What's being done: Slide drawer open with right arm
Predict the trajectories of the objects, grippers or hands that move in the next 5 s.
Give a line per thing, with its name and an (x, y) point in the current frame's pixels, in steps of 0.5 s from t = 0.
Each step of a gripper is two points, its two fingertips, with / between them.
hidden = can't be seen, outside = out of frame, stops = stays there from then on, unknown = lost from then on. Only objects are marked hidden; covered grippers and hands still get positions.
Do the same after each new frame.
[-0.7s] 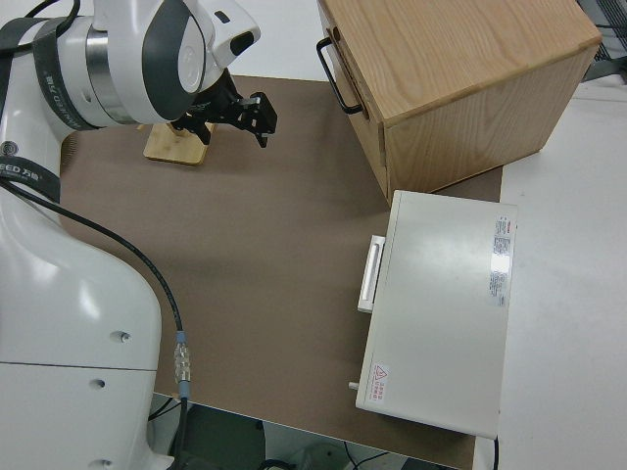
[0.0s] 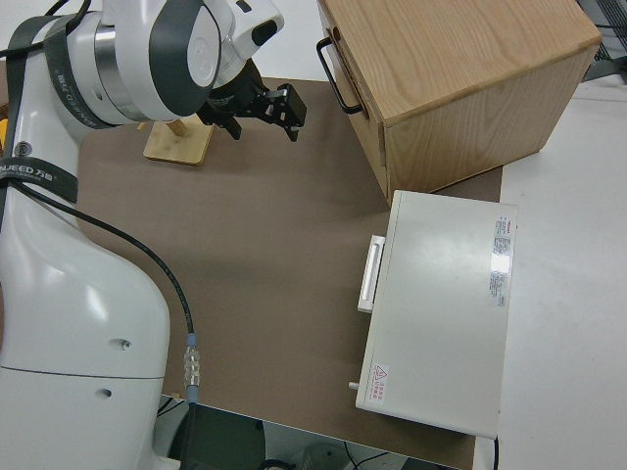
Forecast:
wooden drawer with black handle: (411, 63) (411, 63) (411, 63) (411, 63) (411, 63) (411, 63) (411, 63) (411, 63) (411, 63) (397, 68) (372, 77)
robot's right gripper: (294, 137)/(242, 136) (298, 138)/(246, 136) (298, 127)/(249, 134) (278, 105)/(243, 125) (264, 86)/(246, 114) (273, 83)/(273, 114) (299, 62)/(306, 94) (327, 50)/(333, 82) (336, 62)/(338, 71) (336, 64)/(337, 70) (307, 74)/(309, 80)

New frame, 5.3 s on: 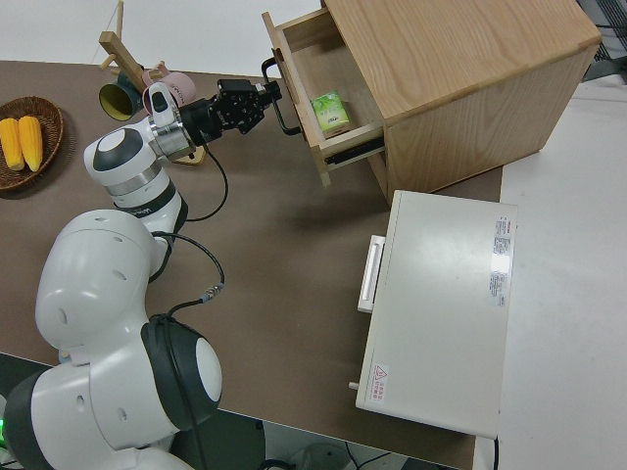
wooden drawer with black handle: (359, 82) (308, 101) (299, 104) (292, 107) (290, 109) stops
small green packet: (330, 113) (275, 132) (264, 136) (256, 139) (256, 142) stops
robot's right gripper: (281, 84)/(283, 90) (223, 105)/(225, 111) (216, 108)/(218, 113) (206, 111)/(209, 116) (206, 111)/(209, 116) (189, 94)/(200, 115) (180, 92)/(196, 120) (163, 113)/(167, 140) (155, 126)/(138, 145) (185, 135)/(145, 141) (240, 135)/(189, 132)

